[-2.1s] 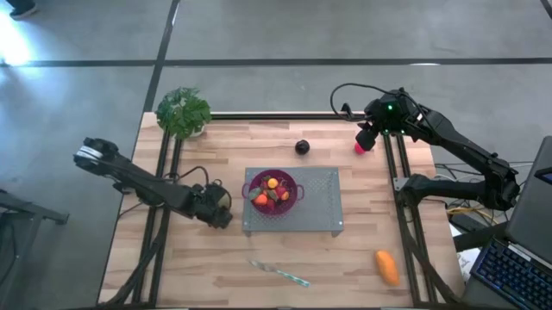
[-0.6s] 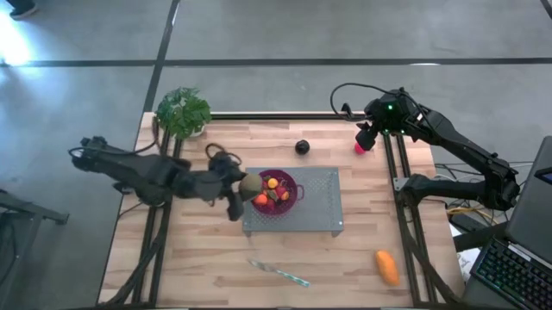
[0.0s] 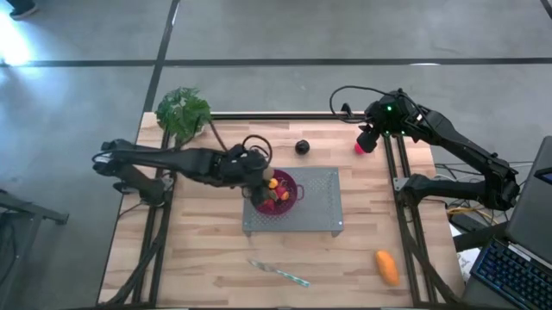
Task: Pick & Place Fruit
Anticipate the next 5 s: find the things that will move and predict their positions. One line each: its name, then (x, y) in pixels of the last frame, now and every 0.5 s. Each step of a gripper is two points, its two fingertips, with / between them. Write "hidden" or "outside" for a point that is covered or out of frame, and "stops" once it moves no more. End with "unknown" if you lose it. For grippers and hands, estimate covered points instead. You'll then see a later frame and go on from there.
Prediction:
robot's left gripper: (262, 167)/(269, 179) (263, 173)/(270, 186) (264, 177)/(270, 192) (259, 169)/(263, 186) (229, 146)/(238, 162) (222, 157)/(230, 171) (231, 169)/(237, 183) stops
robot's right gripper: (359, 127)/(363, 122) (359, 127)/(363, 122) (358, 128)/(363, 121) (358, 128)/(364, 122) (356, 137)/(362, 132) (356, 141)/(367, 135) (356, 147)/(370, 140) (357, 151)/(368, 145) (361, 151)/(371, 145) (358, 143)/(367, 137) (354, 145)/(358, 135)

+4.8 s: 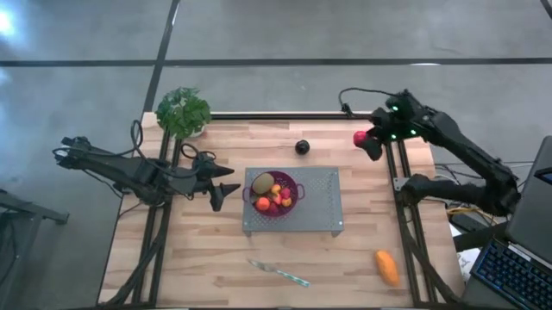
pink-red fruit: (361, 139) (357, 150) (350, 162) (335, 180) (326, 191) (323, 191) (323, 191) (320, 191) (315, 191) (309, 191) (307, 191)
robot's left gripper: (234, 171)/(240, 184) (234, 171)/(240, 184) (236, 174)/(242, 186) (257, 188)/(256, 205) (270, 194)/(273, 211) (290, 185)/(293, 194) (300, 181)/(303, 192) (309, 181)/(309, 192) stops
robot's right gripper: (355, 145)/(361, 136) (354, 155)/(354, 143) (352, 174)/(346, 159) (335, 194)/(327, 177) (327, 202)/(319, 185) (325, 201)/(316, 185) (324, 201)/(316, 186) (324, 202)/(316, 185) (314, 199)/(307, 182) (307, 200)/(300, 183) (307, 201)/(301, 183)

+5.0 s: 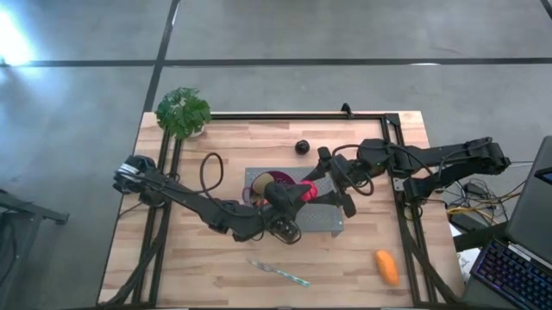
pink-red fruit: (307, 191) (304, 189) (292, 176) (285, 167) (281, 172) (281, 175) (282, 183) (285, 185) stops
robot's left gripper: (309, 185)/(309, 194) (309, 185)/(309, 194) (292, 168)/(295, 178) (290, 162)/(296, 177) (281, 164)/(286, 181) (280, 164)/(284, 181) (282, 169)/(285, 186) (282, 170)/(285, 191) (269, 161)/(274, 184) (256, 165)/(263, 189) (240, 171)/(247, 193)
robot's right gripper: (307, 201)/(301, 183) (309, 202)/(301, 181) (325, 187)/(322, 164) (338, 162)/(342, 144) (342, 155)/(347, 139) (343, 153)/(348, 137) (343, 155)/(349, 137) (343, 154)/(349, 138) (344, 154)/(349, 139) (343, 153)/(347, 140) (332, 143)/(338, 131)

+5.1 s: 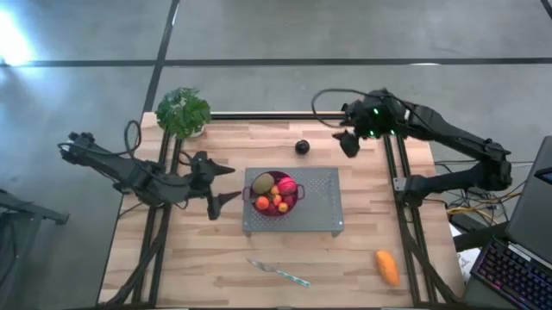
dark round fruit: (302, 147) (302, 147) (302, 147) (302, 147) (302, 147) (302, 147) (303, 147) (304, 147) (304, 147) (315, 150) (327, 154)
robot's right gripper: (332, 136)/(339, 126) (321, 132)/(329, 124) (309, 135)/(320, 124) (302, 143)/(311, 132) (298, 142)/(308, 130) (299, 149)/(308, 137) (299, 155)/(308, 142) (301, 154)/(308, 144) (302, 154)/(307, 144) (306, 144)/(311, 134) (319, 137)/(323, 125)

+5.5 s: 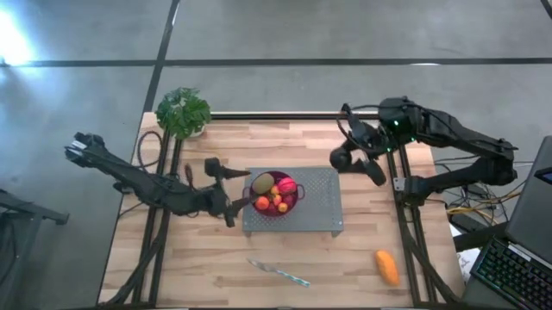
dark round fruit: (340, 158) (333, 184) (326, 209) (314, 215) (310, 217) (309, 217) (309, 217) (302, 211) (284, 196) (270, 188) (267, 192)
robot's left gripper: (250, 172)/(256, 195) (281, 185)/(283, 205) (307, 200)/(306, 216) (317, 208)/(314, 220) (318, 212)/(314, 225) (317, 210)/(313, 223) (316, 211)/(313, 222) (316, 211)/(313, 221) (295, 191)/(296, 202) (269, 171)/(275, 189) (269, 177)/(272, 195)
robot's right gripper: (337, 171)/(333, 157) (338, 211)/(330, 195) (327, 223)/(319, 207) (316, 228)/(308, 212) (312, 230)/(304, 213) (313, 231)/(304, 215) (312, 231)/(304, 215) (319, 232)/(308, 210) (336, 208)/(333, 188) (352, 186)/(352, 170) (361, 165)/(365, 148)

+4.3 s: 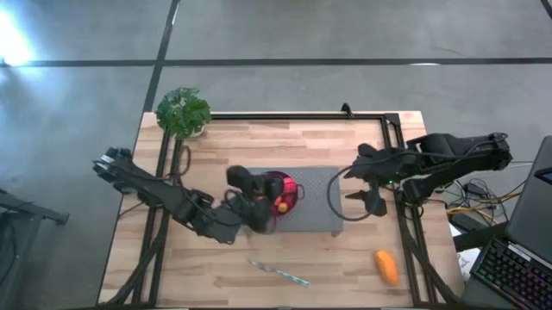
dark round fruit: (273, 187) (266, 189) (268, 197) (271, 200) (273, 204) stops
robot's left gripper: (275, 174)/(280, 189) (268, 177)/(271, 196) (271, 187)/(273, 205) (275, 193)/(276, 210) (276, 192)/(276, 210) (276, 191)/(277, 210) (276, 188)/(275, 211) (261, 175)/(264, 198) (250, 180)/(254, 203) (245, 177)/(250, 199) (238, 173)/(244, 195)
robot's right gripper: (346, 197)/(344, 179) (358, 170)/(361, 154) (363, 163)/(367, 146) (362, 162)/(366, 147) (362, 163)/(366, 147) (362, 163)/(366, 146) (362, 162)/(365, 147) (357, 172)/(360, 159) (367, 209)/(370, 195) (383, 238)/(389, 225) (378, 256)/(388, 243)

